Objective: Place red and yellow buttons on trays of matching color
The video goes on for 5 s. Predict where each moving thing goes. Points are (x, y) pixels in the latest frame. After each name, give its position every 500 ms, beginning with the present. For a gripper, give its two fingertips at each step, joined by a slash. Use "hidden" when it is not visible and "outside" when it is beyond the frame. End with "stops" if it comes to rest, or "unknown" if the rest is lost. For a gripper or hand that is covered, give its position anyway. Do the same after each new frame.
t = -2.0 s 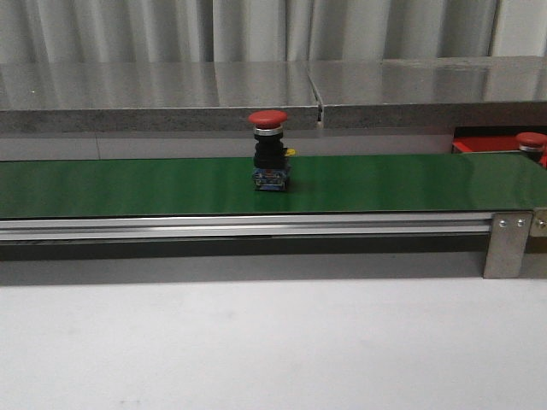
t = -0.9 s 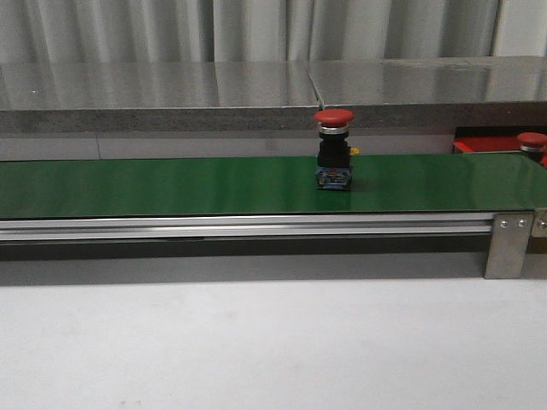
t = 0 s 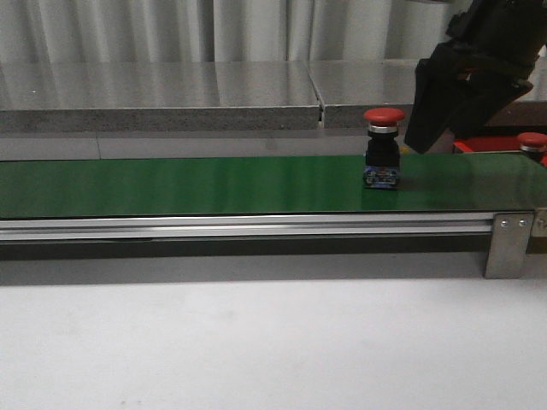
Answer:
red button with yellow tab: (383, 149) (412, 149) (468, 118) (524, 88) hidden hidden hidden hidden hidden hidden hidden
robot's right gripper: (423, 139)/(459, 134) (398, 135)/(430, 127) (407, 118)/(427, 113) (503, 67)/(529, 67) outside outside outside outside outside outside outside

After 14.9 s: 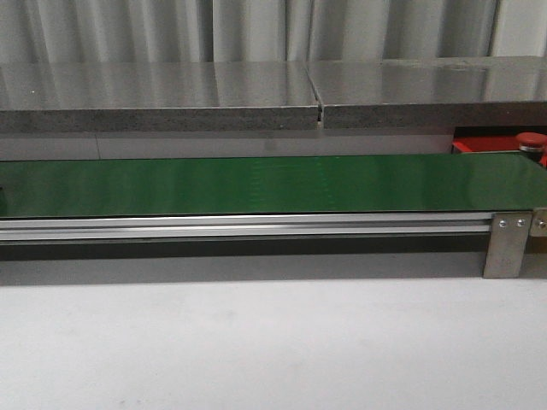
red button: hidden (8, 156) (26, 156) (51, 155) (77, 155) (105, 154) (133, 154) (161, 153) (189, 153) (216, 152) (242, 152)

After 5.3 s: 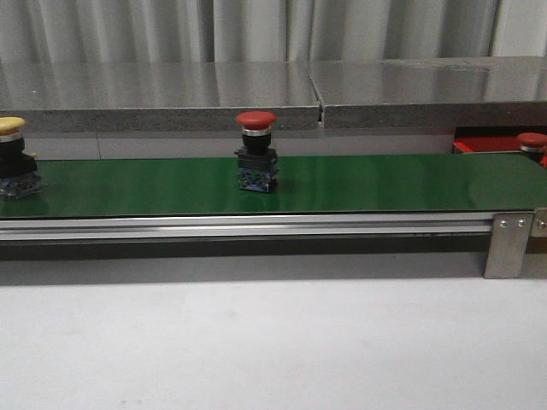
red button: (257, 152) (284, 151) (310, 150) (343, 141) (395, 95) hidden hidden hidden hidden hidden hidden
yellow button: (13, 159) (39, 158) (65, 157) (95, 157) (124, 157) (151, 156) (179, 156) (207, 155) (234, 155) (261, 154) (289, 153)
robot's right gripper: outside (379, 20)/(430, 18) (333, 128)/(366, 119) (325, 137)/(344, 130) (362, 92)/(385, 89) (501, 26)/(528, 27) outside outside outside outside outside

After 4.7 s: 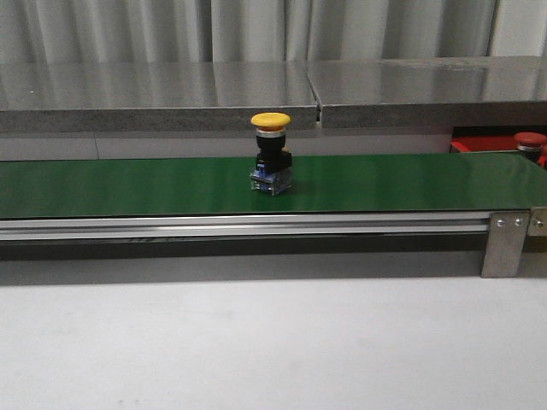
yellow button: (272, 154) (301, 153) (329, 153) (357, 153) (385, 153) (399, 109) (513, 87) hidden hidden hidden hidden
robot's right gripper: outside outside (505, 45)/outside (412, 74)/(458, 77) (381, 128)/(418, 124) (384, 92)/(409, 90) (508, 58)/(540, 60) outside outside outside outside

